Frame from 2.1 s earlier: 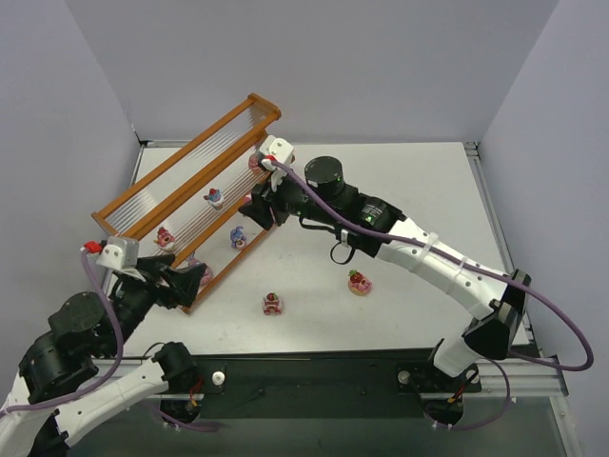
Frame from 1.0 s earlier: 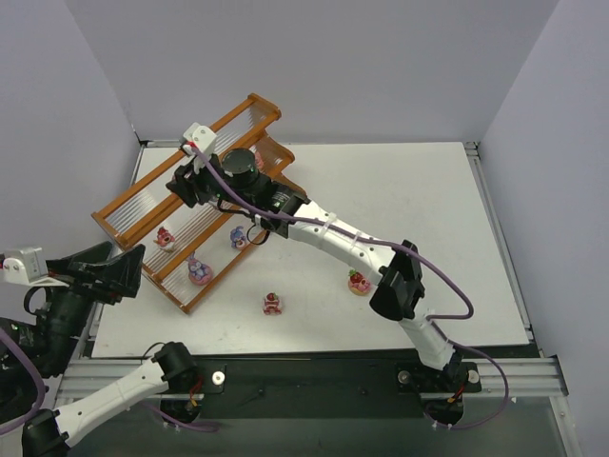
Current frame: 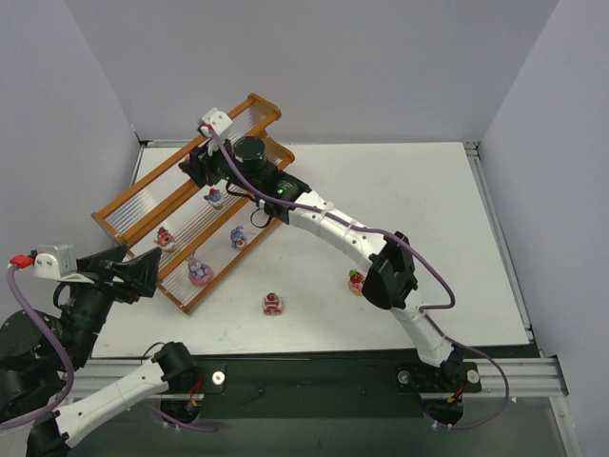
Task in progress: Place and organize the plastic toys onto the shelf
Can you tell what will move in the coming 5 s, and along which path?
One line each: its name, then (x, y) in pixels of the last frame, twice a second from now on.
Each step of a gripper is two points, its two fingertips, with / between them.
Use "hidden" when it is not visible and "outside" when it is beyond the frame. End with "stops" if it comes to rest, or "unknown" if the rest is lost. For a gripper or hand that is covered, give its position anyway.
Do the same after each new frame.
robot's left gripper: (128, 243)/(162, 245) (128, 243)/(162, 245) (128, 243)/(162, 245) (128, 243)/(162, 245) (128, 243)/(161, 245) (133, 237)/(168, 238) (161, 195)/(183, 194) (174, 152)/(201, 149) (146, 157)/(148, 156) (163, 151)/(164, 151) (179, 158)/(180, 157)
robot's right gripper: (182, 161)/(191, 152) (183, 158)/(193, 150) (185, 156)/(194, 148) (183, 158)/(197, 146) (186, 157)/(198, 148) (196, 168)/(207, 159) (221, 185)/(226, 181) (239, 197)/(244, 193) (243, 209)/(246, 207) (245, 214)/(248, 212) (247, 213)/(249, 212)

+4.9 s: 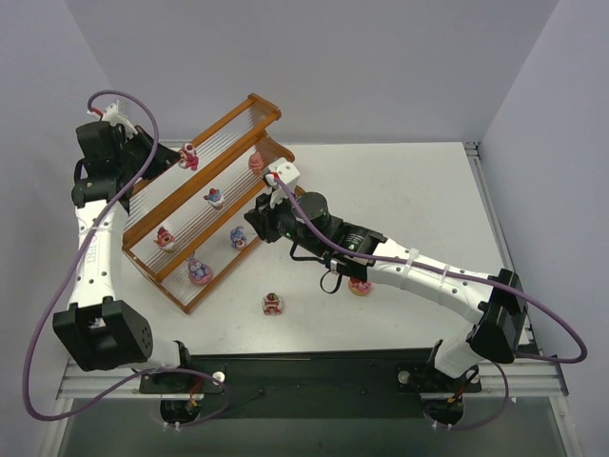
robot's left gripper: (177, 155)/(178, 154) (183, 162)/(184, 162) (190, 165)/(190, 165) (187, 170)/(188, 169) (192, 166)/(192, 166) (195, 170)/(195, 170) (196, 168)/(196, 168) (199, 166)/(199, 166) (202, 166)/(203, 166) (185, 193)/(213, 191) (231, 265)/(255, 269)
robot's right gripper: (247, 214)/(249, 212) (249, 212)/(251, 211) (250, 211)/(252, 210) (250, 211)/(252, 210) (251, 210)/(253, 209) (252, 209)/(254, 208) (253, 208)/(255, 207) (254, 207)/(256, 206) (256, 208)/(258, 208) (273, 221)/(294, 213) (310, 263)/(334, 257)

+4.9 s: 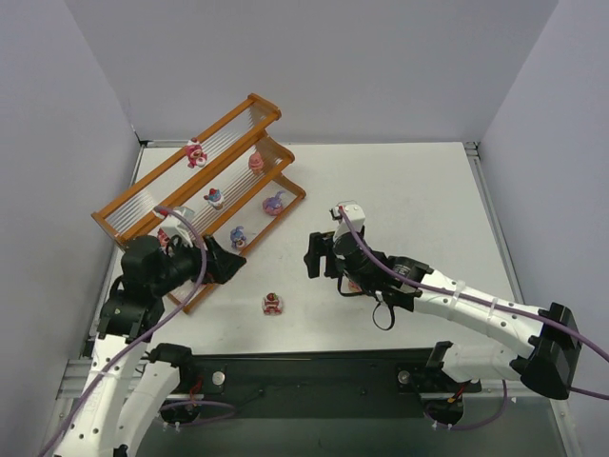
pink bear strawberry cake toy: (272, 304) (272, 304) (272, 304) (272, 304) (267, 283) (259, 241) (256, 155) (248, 127) (242, 123) stops
robot's left gripper: (221, 255)/(245, 258) (250, 286)/(275, 291) (258, 293)/(279, 296) (261, 292)/(280, 295) (265, 289)/(272, 290) (245, 228)/(254, 227) (245, 136)/(256, 136) (241, 109)/(251, 108) (229, 106)/(239, 105) (233, 104)/(242, 104) (234, 104)/(243, 104)
robot's right gripper: (307, 257)/(331, 251) (312, 266)/(336, 262) (324, 267)/(348, 265) (327, 266)/(350, 264) (331, 266)/(354, 265) (334, 263)/(356, 263) (334, 259)/(356, 258) (339, 264)/(361, 263) (342, 271)/(363, 271) stops

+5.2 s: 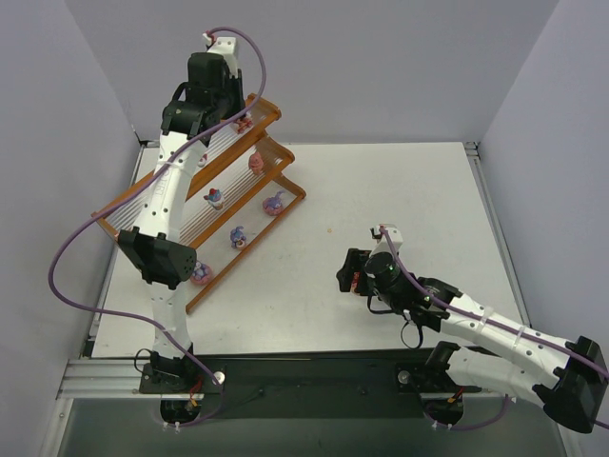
pink strawberry donut toy: (359, 283) (359, 283) (359, 283) (359, 283) (359, 283) (359, 283) (359, 283) (359, 283) (360, 283) (350, 278) (301, 256)
robot's left gripper: (234, 104)/(243, 104) (234, 104)/(243, 104) (229, 105)/(250, 105) (215, 87)/(252, 86) (258, 157)/(292, 168) (312, 254)/(340, 266) (337, 275)/(362, 283) (348, 270)/(366, 275) (350, 273)/(364, 276) (346, 270)/(357, 273) (292, 249)/(306, 250)
robot's right gripper: (340, 274)/(361, 273) (339, 273)/(361, 273) (339, 273)/(361, 273) (341, 274)/(362, 274) (381, 254)/(403, 260) (406, 260)/(428, 270) (406, 266)/(427, 276) (407, 269)/(428, 278) (408, 270)/(430, 279) (408, 271)/(429, 280) (403, 271)/(424, 279)

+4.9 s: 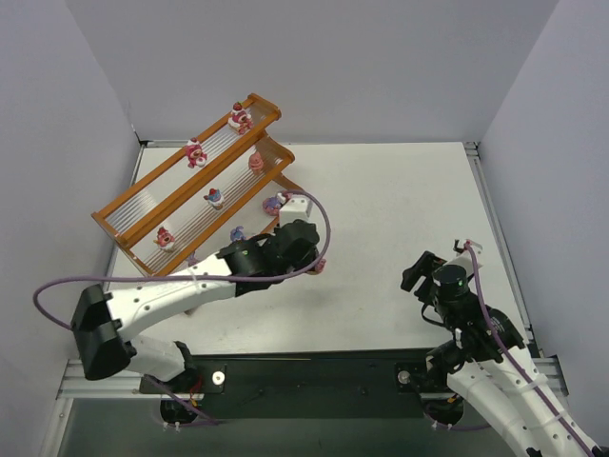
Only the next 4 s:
pink strawberry donut toy: (314, 263) (234, 220) (183, 194) (144, 200) (137, 203) stops
robot's left gripper: (303, 252)/(316, 253) (216, 216)/(231, 212) (160, 187)/(174, 178) (126, 200)/(137, 188) (118, 206)/(127, 193) (120, 206)/(130, 190) (113, 210)/(131, 179) (110, 206)/(141, 183) (157, 264)/(192, 259)
robot's right gripper: (404, 271)/(424, 280) (401, 269)/(422, 278) (399, 269)/(419, 277) (397, 269)/(417, 277) (398, 268)/(418, 276) (399, 269)/(418, 276) (397, 268)/(418, 276) (397, 256)/(421, 263) (402, 246)/(426, 247)

